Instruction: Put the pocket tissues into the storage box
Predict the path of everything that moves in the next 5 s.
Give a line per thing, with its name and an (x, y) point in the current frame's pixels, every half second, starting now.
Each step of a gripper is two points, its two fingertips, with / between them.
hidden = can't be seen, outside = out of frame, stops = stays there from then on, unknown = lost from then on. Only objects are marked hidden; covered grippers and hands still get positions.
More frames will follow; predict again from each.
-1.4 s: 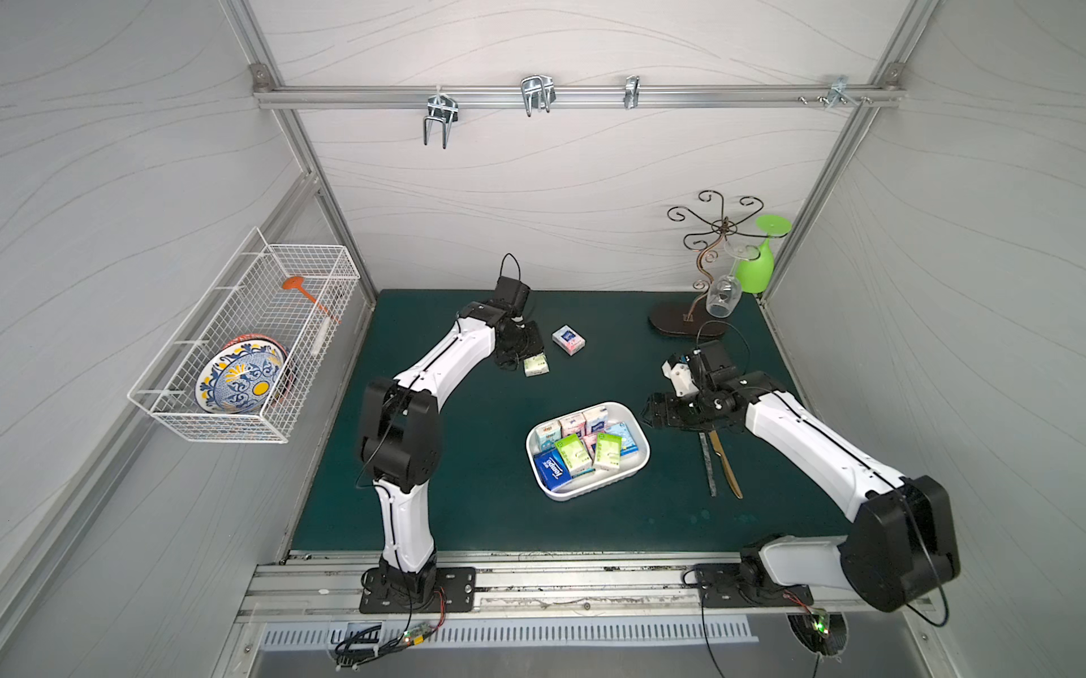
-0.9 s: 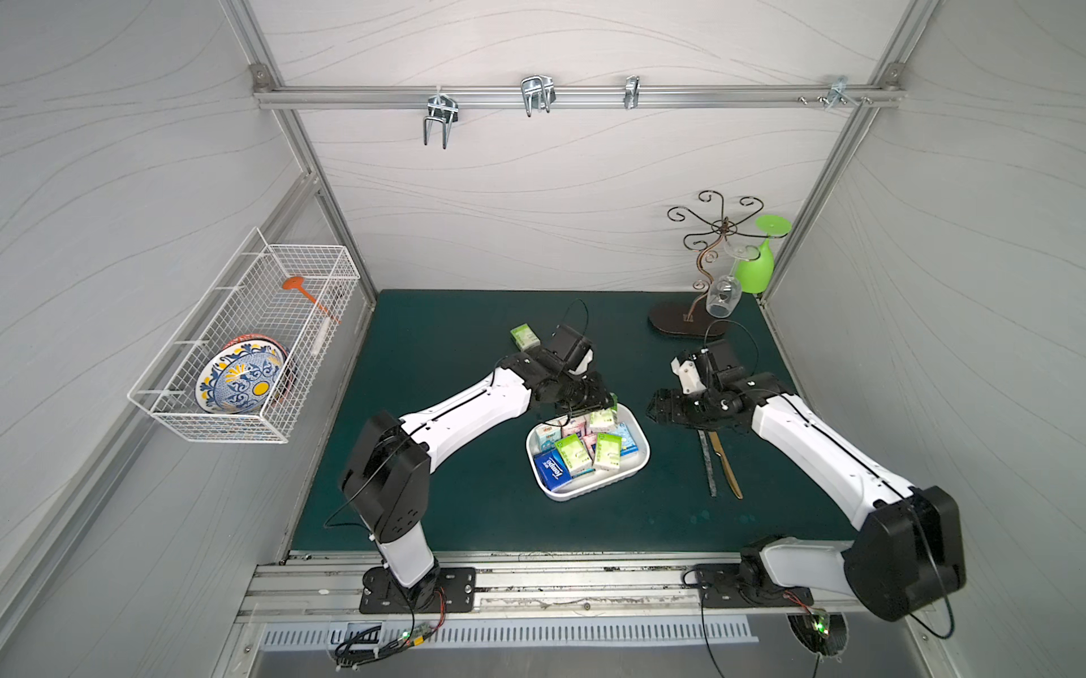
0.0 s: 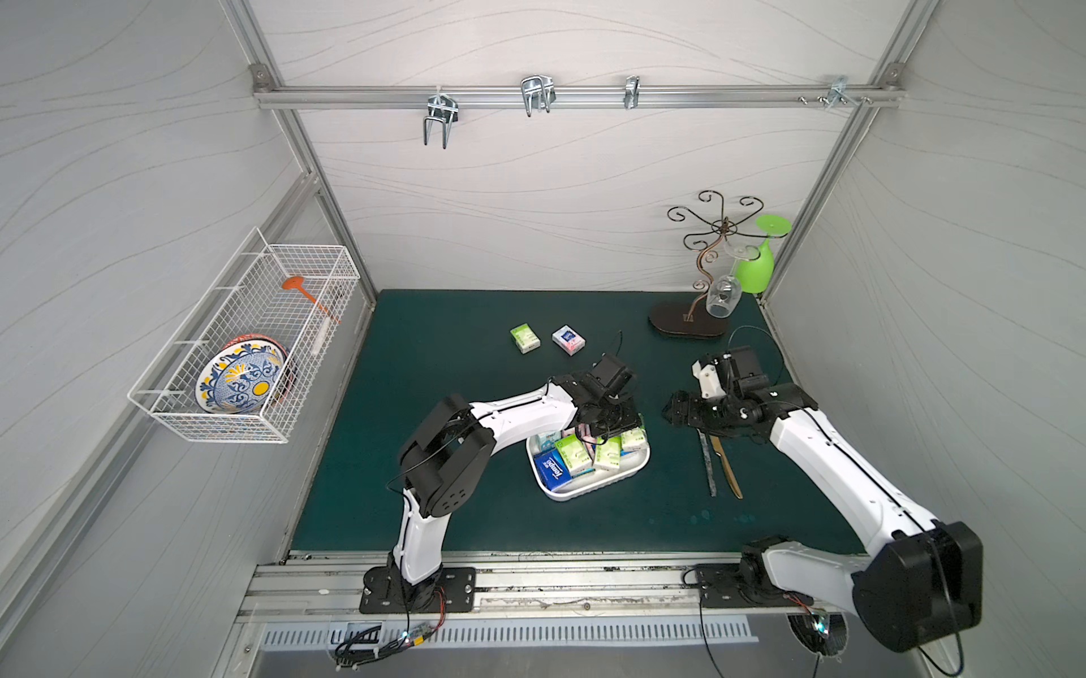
green tissue pack: (526, 339) (526, 339) (526, 339) (526, 339) (526, 339) (525, 340) (525, 340) (520, 347) (511, 361) (517, 383) (562, 453)
left gripper: (618, 439)/(641, 425) (614, 434)/(639, 423) (614, 405)/(637, 401) (579, 372)/(603, 365) (521, 347)/(548, 331) (518, 347)/(543, 334) (516, 346)/(538, 337) (510, 351)/(531, 345) (502, 366)/(520, 357) (507, 395)/(516, 370) (550, 464)/(560, 439)

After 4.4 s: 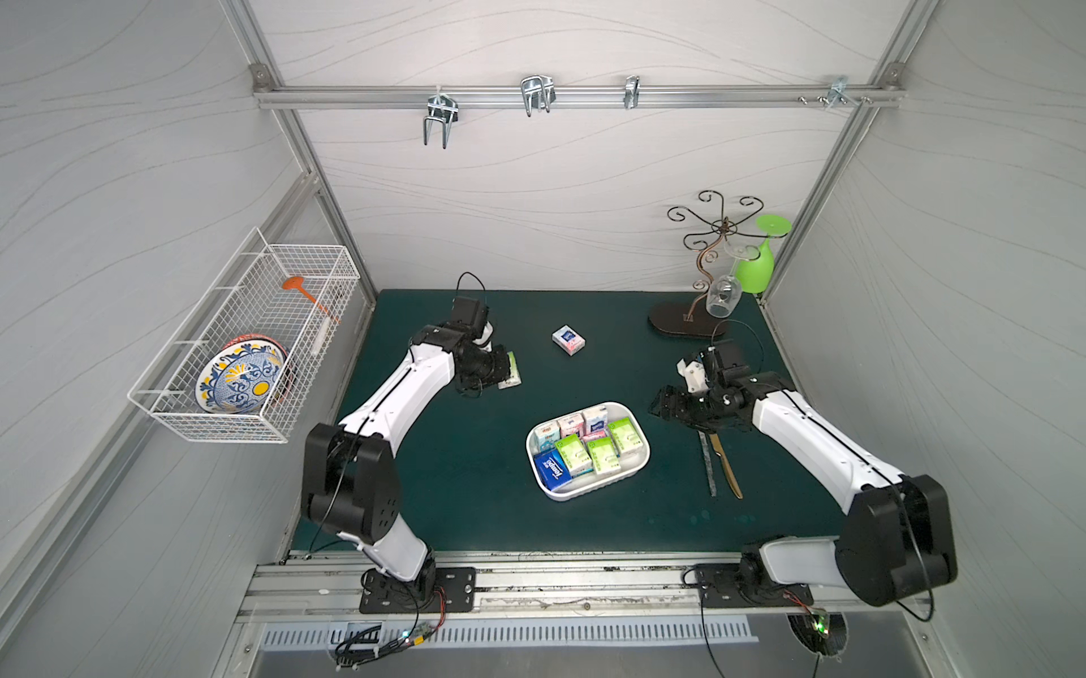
green tissue pack: (507, 370) (553, 439) (570, 461) stops
pink and blue tissue pack: (568, 341) (568, 341) (568, 341) (568, 341) (567, 341) (567, 341) (564, 341) (562, 339) (571, 348) (591, 374) (607, 410)
left gripper: (499, 381)/(507, 356) (541, 451)/(551, 425) (559, 471)/(572, 446) (540, 451)/(556, 429) (514, 423)/(532, 405) (487, 395)/(507, 381) stops
right gripper: (650, 412)/(658, 393) (649, 415)/(657, 397) (648, 417)/(657, 398) (627, 399)/(634, 380) (600, 377)/(607, 357) (574, 354)/(579, 334) (562, 353)/(565, 331) (559, 351)/(561, 328) (574, 360)/(578, 338) (595, 386)/(601, 364) (613, 422)/(620, 399)

